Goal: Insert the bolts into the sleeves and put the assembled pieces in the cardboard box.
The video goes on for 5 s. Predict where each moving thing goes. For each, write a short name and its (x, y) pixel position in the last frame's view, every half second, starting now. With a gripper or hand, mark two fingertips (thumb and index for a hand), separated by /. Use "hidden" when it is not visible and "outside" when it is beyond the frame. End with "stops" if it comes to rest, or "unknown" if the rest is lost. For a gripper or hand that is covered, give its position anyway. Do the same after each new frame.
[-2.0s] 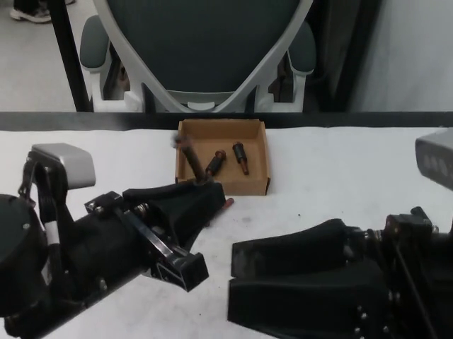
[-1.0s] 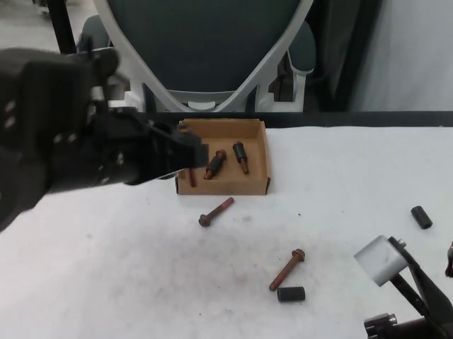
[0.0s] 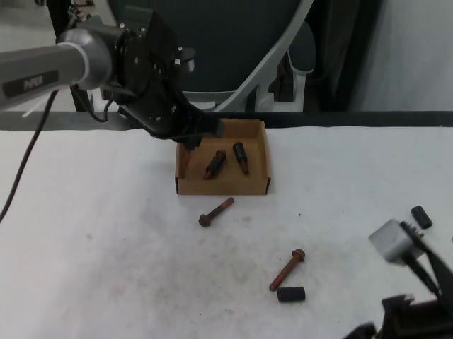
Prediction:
rusty bolt with black sleeve: (190, 147) (197, 158) (199, 165) stops
black sleeve: (422, 217) hidden hidden hidden (422, 217) (422, 217) (422, 217) (422, 217) (426, 217) (416, 216) (402, 215)
robot's left gripper: (189, 136)/(201, 138) (194, 147)/(205, 149) (187, 152)/(209, 152) (193, 131)/(214, 129) (224, 130)/(246, 134) (282, 206)/(302, 218) (295, 198)/(317, 209) (291, 209)/(312, 221) (287, 232)/(309, 241) (283, 250)/(306, 260) (283, 252)/(306, 263)
robot's right gripper: outside (344, 280)/(344, 280) (402, 221)/(433, 221) (404, 257)/(437, 252) (420, 217)/outside (416, 212)/(447, 206) (426, 211)/outside (417, 211)/(446, 208) (412, 218)/(432, 216) (405, 216)/(417, 216) (392, 216)/(404, 216)

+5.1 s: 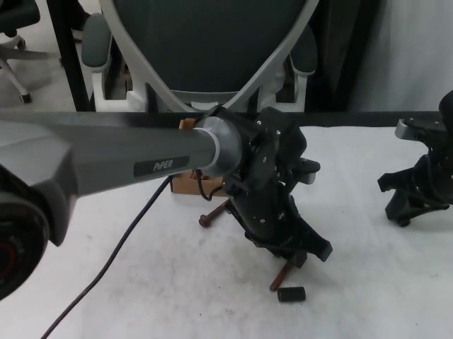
rusty bolt: (287, 269) (288, 257) (290, 244) (260, 226) (203, 235) (209, 223) (221, 217) (217, 213) (205, 206) (214, 207) (222, 209)
black sleeve: (399, 215) (406, 201) (413, 186) (434, 224) (413, 309) (317, 307) (267, 292) (250, 268) (236, 245) (235, 243) (233, 241)
robot's left gripper: (284, 252)/(307, 263) (288, 254)/(301, 261) (290, 235)/(304, 242) (272, 196)/(289, 203) (192, 202)/(211, 208) (191, 189)/(208, 194) (201, 186)/(215, 188) (206, 189)/(219, 195) (190, 179)/(203, 187) (197, 178)/(211, 188) (216, 192)/(230, 204)
robot's right gripper: (390, 215)/(401, 215) (378, 208)/(389, 210) (394, 179)/(405, 180) (427, 200)/(438, 200) (404, 289)/(412, 284) (303, 302)/(311, 286) (262, 298)/(269, 278) (238, 261)/(245, 242) (230, 251)/(238, 233) (228, 251)/(236, 234) (226, 245)/(234, 228)

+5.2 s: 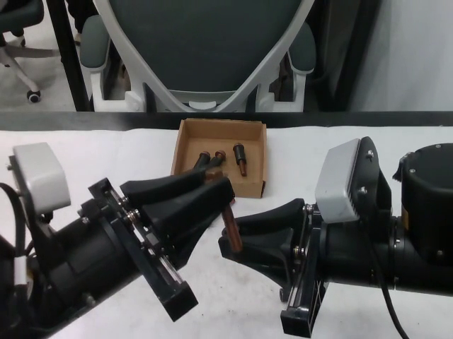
rusty bolt: (226, 210) (220, 203) (219, 200) (219, 199) (221, 197) (222, 195) (222, 192) (227, 204) (235, 220) (247, 202) (250, 151)
black sleeve: (233, 240) (236, 244) (236, 244) (236, 243) (236, 241) (237, 240) (237, 237) (237, 233) (236, 224) (242, 192) (245, 144)
robot's left gripper: (212, 180)/(227, 193) (208, 173)/(224, 188) (205, 172)/(221, 186) (205, 170)/(220, 183) (206, 171)/(220, 182) (208, 172)/(223, 186) (206, 166)/(221, 180) (210, 172)/(225, 187) (222, 193)/(236, 209) (171, 162)/(199, 181) (165, 219)/(175, 223)
robot's right gripper: (225, 246)/(233, 230) (225, 252)/(233, 237) (229, 251)/(237, 235) (228, 250)/(236, 234) (228, 246)/(236, 230) (228, 245)/(237, 229) (229, 243)/(237, 228) (228, 237)/(237, 222) (226, 228)/(234, 213) (226, 204)/(236, 191) (233, 131)/(246, 125)

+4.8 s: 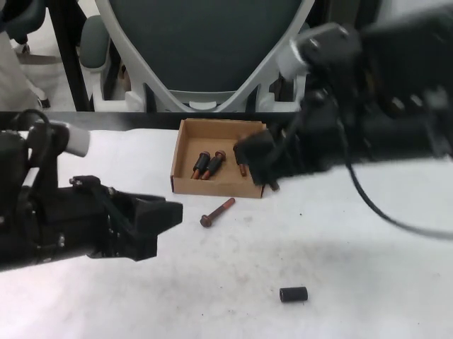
rusty bolt: (258, 162) (239, 134) (243, 137) (246, 155) stops
black sleeve: (253, 153) (234, 129) (239, 132) (243, 151) stops
rusty bolt: (217, 213) (217, 213) (217, 213) (211, 220) (185, 248) stops
rusty bolt with black sleeve: (240, 159) (240, 159) (240, 159) (239, 164) (230, 174) stops
human hand: outside outside outside (116, 201)/(164, 210) (78, 214)/(130, 225) outside outside outside outside outside outside
robot's left gripper: (158, 199)/(179, 207) (162, 200)/(173, 203) (173, 195)/(182, 198) (186, 187)/(196, 188) (192, 188)/(202, 188) (188, 202)/(199, 200) (193, 205)/(201, 195) (171, 260)/(178, 250) (213, 240)/(219, 229) (193, 228)/(200, 218) (181, 213)/(190, 203)
robot's right gripper: (242, 153)/(255, 145) (222, 121)/(234, 116) (227, 125)/(238, 122) (234, 147)/(246, 144) (234, 150)/(251, 147) (235, 112)/(253, 110) (266, 153)/(283, 149) (312, 205)/(328, 195) (318, 223)/(334, 212) (322, 246)/(337, 234) (323, 264)/(337, 252)

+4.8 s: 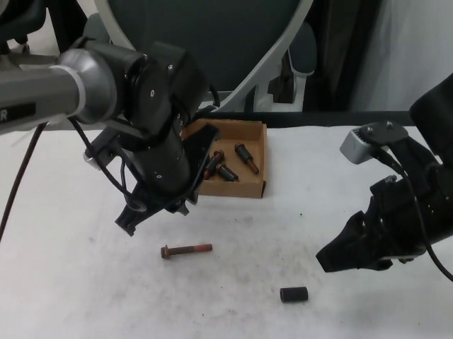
rusty bolt: (185, 250) (185, 250) (185, 250) (185, 250) (185, 249) (184, 250) (182, 258) (179, 265) (178, 268) stops
robot's left gripper: (185, 209)/(194, 200) (183, 213)/(191, 204) (189, 244)/(205, 224) (189, 260)/(203, 238) (168, 258)/(182, 237) (164, 258)/(184, 242) (153, 248)/(173, 244) (150, 260)/(170, 253) (178, 286)/(195, 272) (175, 280)/(182, 276) (172, 276)/(180, 275)
robot's right gripper: (323, 262)/(337, 250) (322, 265)/(336, 254) (324, 270)/(338, 259) (324, 270)/(338, 259) (320, 272)/(334, 261) (320, 272)/(333, 261) (321, 273)/(334, 262) (322, 275)/(335, 264) (320, 276)/(333, 266) (323, 281)/(335, 271) (324, 283)/(337, 272)

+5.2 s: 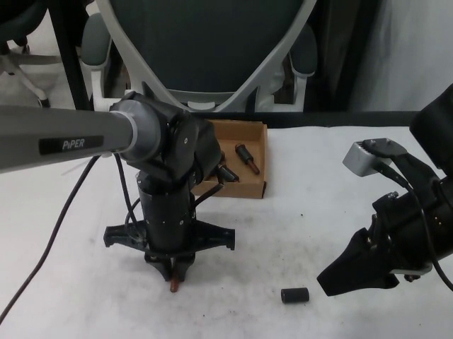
rusty bolt: (175, 268) (175, 266) (175, 264) (182, 259) (209, 238) (221, 222) (229, 226) (221, 250) stops
black sleeve: (295, 295) (295, 295) (295, 295) (295, 295) (295, 295) (295, 295) (295, 295) (295, 296) (294, 298) (273, 282) (288, 292)
robot's left gripper: (171, 275)/(180, 275) (152, 263)/(181, 268) (163, 258)/(187, 257) (176, 256)/(184, 255) (207, 231)/(215, 230) (232, 190)/(239, 189) (228, 206)/(234, 207) (220, 232)/(225, 234) (222, 235)/(227, 236) (223, 237)/(229, 239) (221, 232)/(227, 238)
robot's right gripper: (324, 283)/(337, 272) (324, 283)/(337, 272) (340, 282)/(354, 270) (367, 335)/(375, 315) (330, 302)/(334, 274) (321, 304)/(323, 276) (305, 293)/(304, 265) (296, 314)/(295, 287) (291, 314)/(293, 298) (269, 298)/(274, 283) (281, 302)/(290, 287)

